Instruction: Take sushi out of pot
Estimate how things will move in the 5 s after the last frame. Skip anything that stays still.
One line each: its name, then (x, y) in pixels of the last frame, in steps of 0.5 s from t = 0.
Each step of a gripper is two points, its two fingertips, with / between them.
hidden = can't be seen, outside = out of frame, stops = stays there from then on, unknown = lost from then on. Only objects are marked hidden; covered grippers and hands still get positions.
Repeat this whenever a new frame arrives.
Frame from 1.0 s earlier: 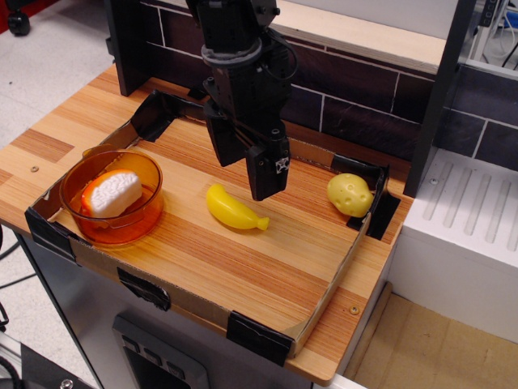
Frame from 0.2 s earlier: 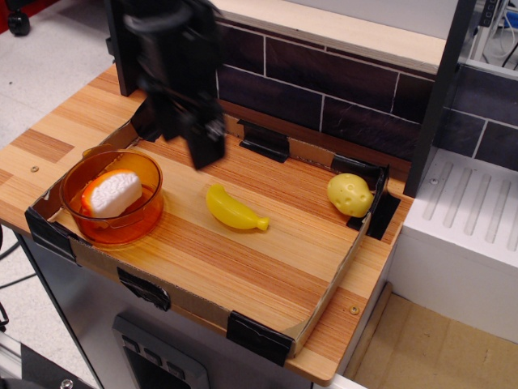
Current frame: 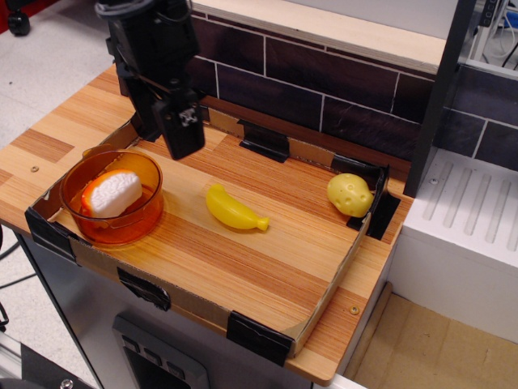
white and orange toy sushi: (112, 193) (112, 193) (112, 193) (110, 194) (108, 193) (111, 185) (99, 145) (152, 116) (233, 119) (262, 147) (274, 166)
black robot gripper: (151, 130)/(188, 154) (114, 147)/(152, 171) (77, 165)/(117, 187) (83, 177)/(124, 202) (92, 190)/(131, 213) (98, 183)/(129, 202) (86, 136)/(117, 152) (140, 110)/(166, 128) (226, 116)/(240, 134) (252, 142)/(268, 160) (260, 160)/(276, 177)

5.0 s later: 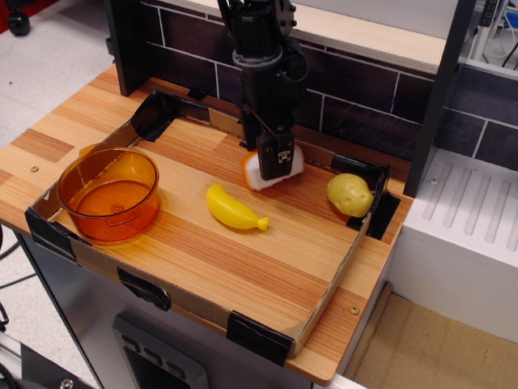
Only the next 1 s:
white and orange toy sushi: (274, 166) (284, 176) (286, 178)
black robot gripper: (260, 160)/(276, 177) (242, 122)/(269, 146) (212, 42)/(248, 60)

